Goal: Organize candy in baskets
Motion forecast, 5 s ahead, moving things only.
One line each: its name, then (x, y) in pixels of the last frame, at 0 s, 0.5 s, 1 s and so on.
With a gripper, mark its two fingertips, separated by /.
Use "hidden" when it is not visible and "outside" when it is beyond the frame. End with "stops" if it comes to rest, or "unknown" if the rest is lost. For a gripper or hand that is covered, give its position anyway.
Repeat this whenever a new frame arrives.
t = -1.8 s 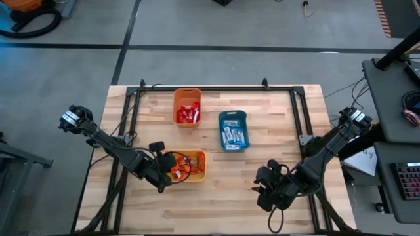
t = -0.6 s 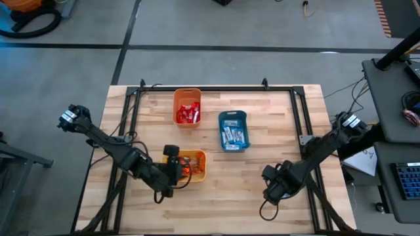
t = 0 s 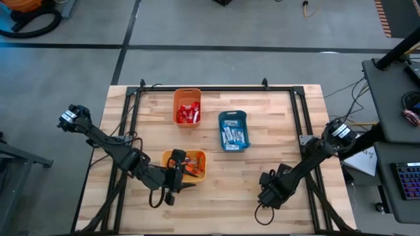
blue and white candy bar: hidden hidden hidden (271, 189) (270, 190) (264, 190) (248, 186) stops
robot's left gripper: (197, 177)/(196, 183) (200, 180)/(199, 186) (200, 180)/(199, 186) (201, 169)/(201, 175) (202, 177)/(202, 183) (205, 181)/(205, 183) (210, 184)/(210, 184) (227, 188)/(227, 188) (234, 187)/(234, 187) (239, 185)/(239, 185) (241, 183)/(241, 183)
robot's right gripper: (278, 192)/(281, 183) (276, 191)/(278, 185) (275, 189)/(276, 187) (269, 187)/(269, 185) (275, 192)/(275, 192) (271, 193)/(271, 193) (248, 186)/(248, 186) (255, 191)/(255, 191) (259, 190)/(259, 190) (258, 186)/(258, 185) (258, 189)/(258, 182)

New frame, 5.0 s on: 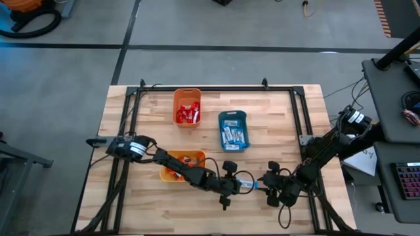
blue and white candy bar: (247, 184) (246, 184) (246, 184) (246, 184) (246, 184) (245, 183) (239, 177) (229, 168) (227, 151) (231, 129) (231, 123)
robot's left gripper: (241, 183)/(241, 183) (238, 183)/(238, 183) (237, 183)/(237, 183) (237, 183)/(237, 183) (237, 183)/(237, 183) (239, 183)/(239, 183) (242, 181)/(242, 181) (232, 168)/(232, 168) (210, 163)/(210, 163) (192, 153)/(192, 153) (192, 153)/(192, 153)
robot's right gripper: (258, 189)/(258, 182) (254, 190)/(255, 180) (252, 190)/(253, 180) (251, 189)/(251, 181) (251, 185)/(251, 183) (251, 185)/(251, 184) (250, 186)/(250, 185) (241, 180)/(241, 180) (223, 148)/(223, 148) (236, 123)/(236, 123) (235, 126)/(236, 125)

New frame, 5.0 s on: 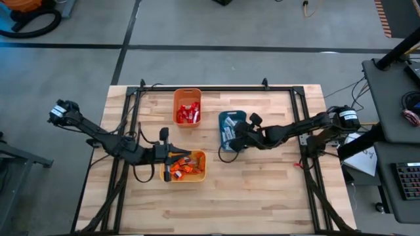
robot's left gripper: (192, 153)/(192, 153) (184, 153)/(184, 153) (174, 151)/(174, 151) (171, 150)/(171, 150) (165, 144)/(165, 144) (164, 144)/(164, 144) (160, 134)/(160, 134) stops
robot's right gripper: (235, 126)/(236, 125) (234, 133)/(237, 128) (239, 138)/(240, 133) (245, 139)/(246, 133) (256, 141)/(255, 136) (265, 144)/(264, 138) (266, 145)/(266, 139) stops

